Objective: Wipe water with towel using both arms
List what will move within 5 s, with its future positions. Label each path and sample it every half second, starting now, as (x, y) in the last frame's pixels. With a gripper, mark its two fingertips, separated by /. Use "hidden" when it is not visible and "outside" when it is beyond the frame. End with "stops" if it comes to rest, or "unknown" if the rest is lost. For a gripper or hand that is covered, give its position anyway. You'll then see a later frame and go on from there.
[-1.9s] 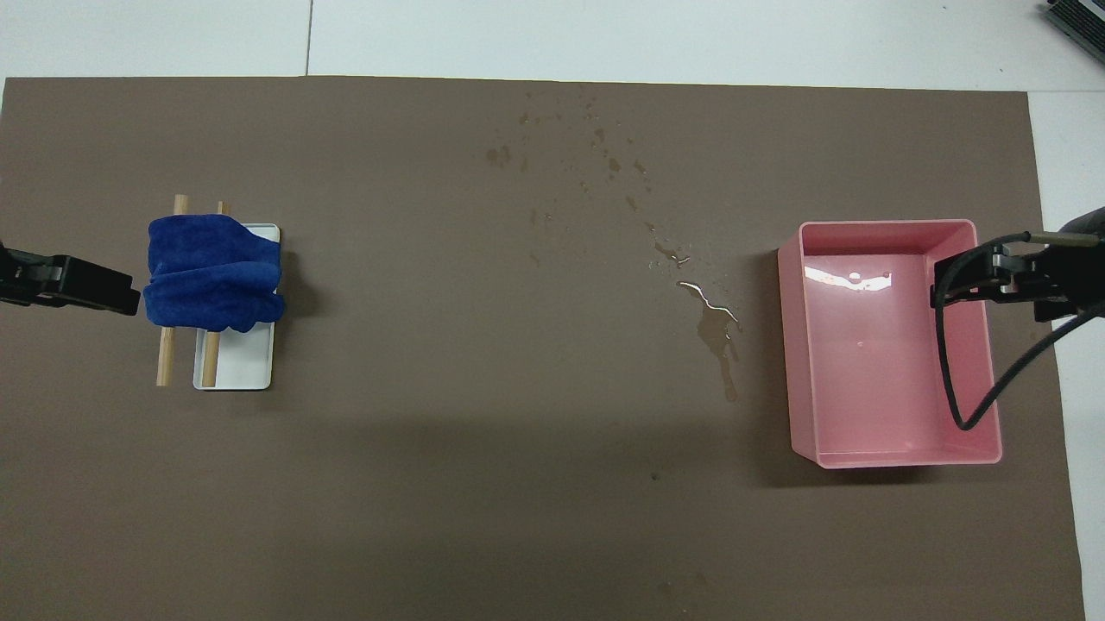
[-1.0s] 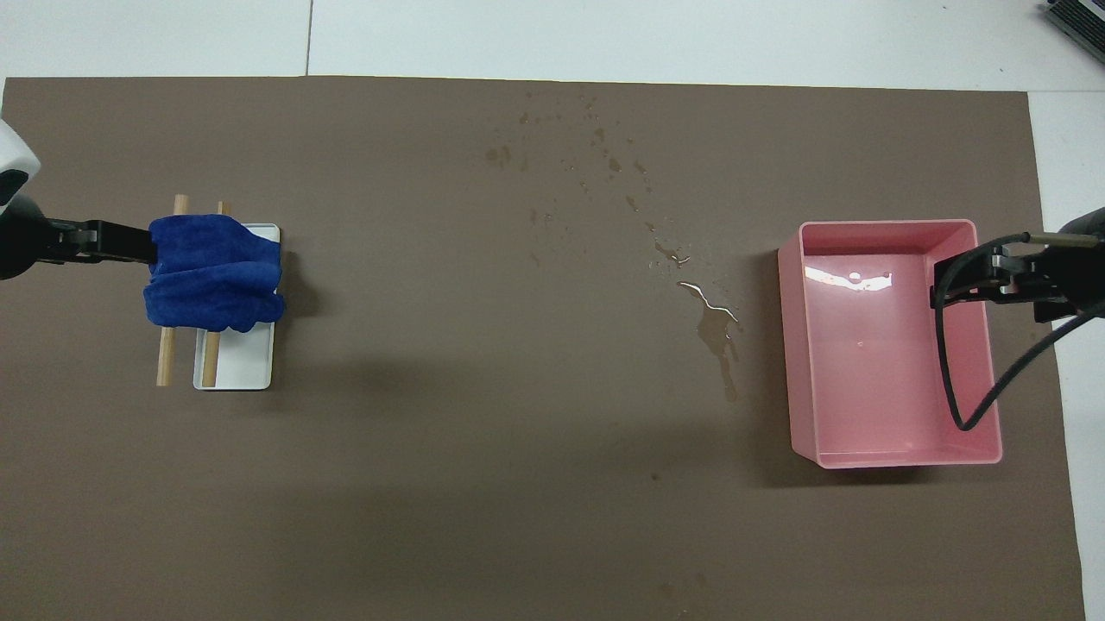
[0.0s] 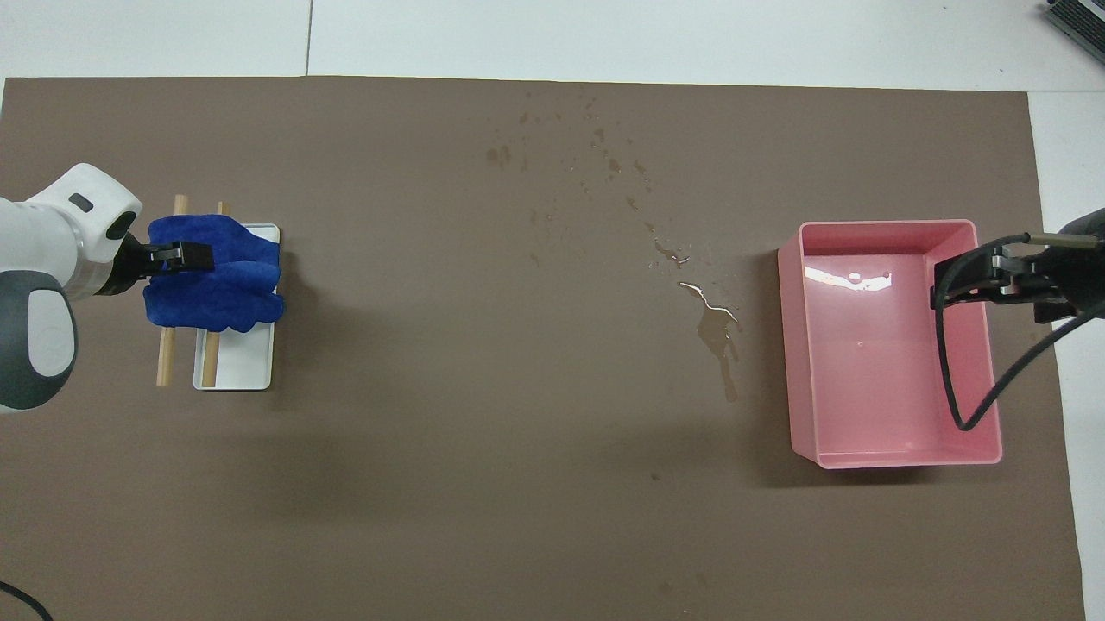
blue towel: (212, 273) (212, 273) (212, 273) (212, 273) (212, 273) (212, 273) (211, 273) (202, 275) (250, 272) (376, 267) (477, 278)
robot's left gripper: (202, 263)/(137, 273) (177, 260)/(158, 262) (166, 257)/(151, 259) (145, 252)/(145, 252) (174, 248)/(138, 254) (184, 254)/(140, 261) (164, 256)/(159, 257) (147, 253)/(143, 254) (205, 242)/(203, 246) (318, 235)/(317, 240) (432, 245)/(432, 251)
robot's right gripper: (1036, 311)/(937, 299) (1036, 312)/(937, 300) (1036, 314)/(938, 302) (1036, 314)/(938, 302) (1036, 314)/(938, 302) (1036, 314)/(938, 302) (1036, 314)/(938, 302) (1036, 314)/(938, 302) (1035, 314)/(937, 302) (1003, 304)/(910, 291) (905, 298)/(823, 254)

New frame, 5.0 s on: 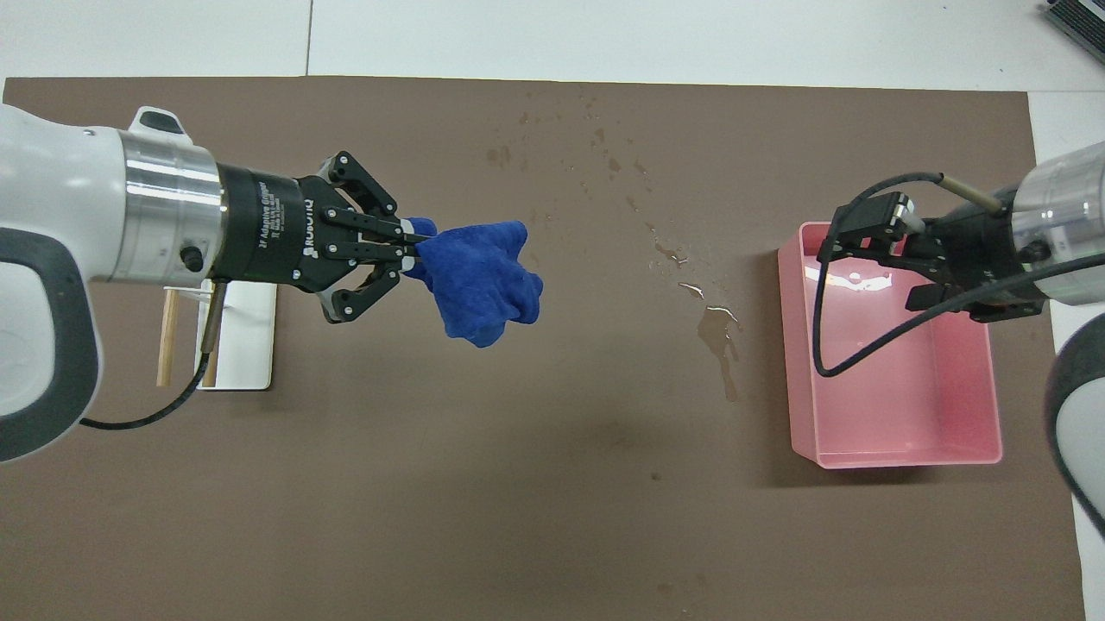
blue towel: (477, 278) (552, 273) (592, 274) (603, 275) (601, 273) (609, 282) (634, 255) (647, 211) (656, 225) (680, 277) (700, 332)
robot's left gripper: (432, 245)/(432, 251) (536, 250)/(537, 255) (556, 239)/(557, 244) (584, 262)/(585, 267) (589, 304)/(590, 310) (584, 291)/(591, 327) (433, 192)/(452, 295) (307, 196)/(262, 275) (201, 287)/(99, 292) (127, 295)/(21, 298) (123, 291)/(19, 291)
robot's right gripper: (905, 298)/(823, 254) (790, 301)/(743, 214) (671, 345)/(655, 248) (615, 333)/(616, 240) (602, 294)/(603, 261) (622, 280)/(621, 261) (663, 242)/(658, 226) (655, 202)/(649, 190) (672, 218)/(665, 209) (694, 287)/(686, 279) (721, 339)/(711, 332)

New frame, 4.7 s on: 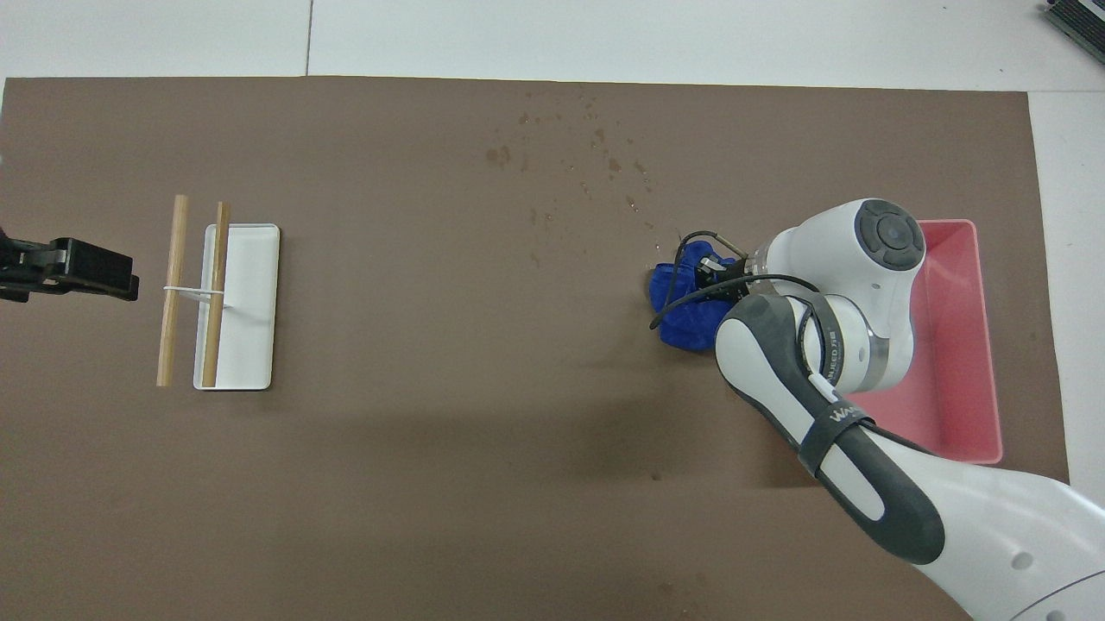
blue towel: (694, 302) (704, 356) (708, 384) (710, 407) (715, 408) (735, 401) (810, 384) (903, 367) (895, 383) (872, 400) (866, 401)
robot's right gripper: (712, 310)/(702, 303) (725, 362)/(715, 355) (730, 394)/(720, 388) (730, 415)/(719, 408) (734, 401)/(721, 394) (751, 393)/(738, 386) (815, 374)/(801, 368) (921, 363)/(906, 358) (913, 378)/(899, 374) (905, 396)/(879, 390) (966, 369)/(890, 351)

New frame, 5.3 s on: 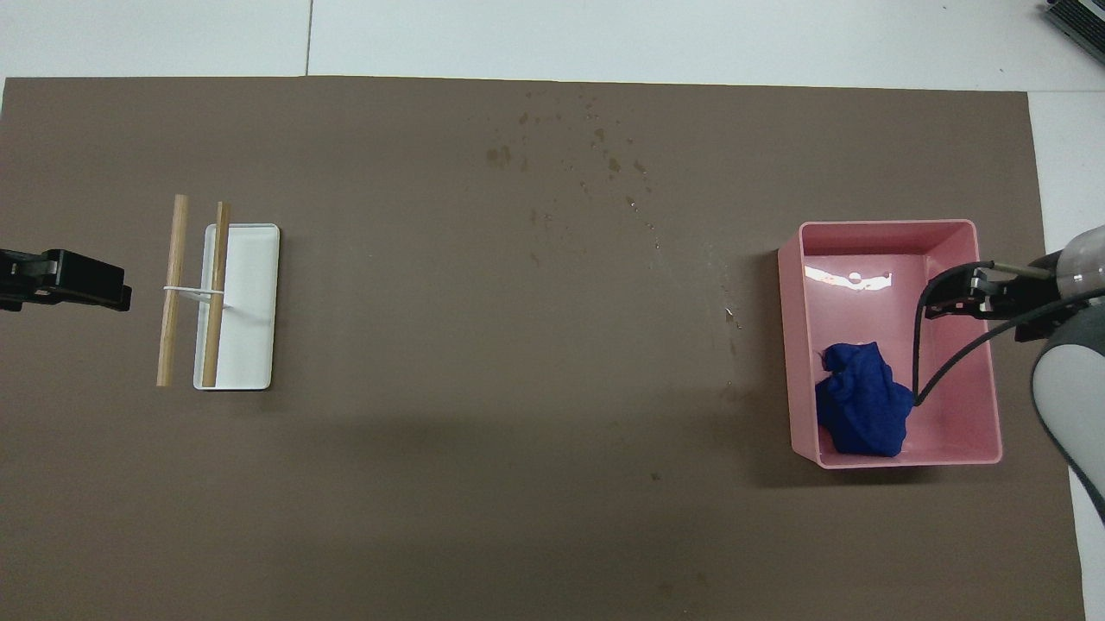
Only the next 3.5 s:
robot's right gripper: (1014, 332)/(929, 312) (1084, 294)/(985, 271) (1077, 309)/(978, 292) (1071, 305)/(972, 289) stops

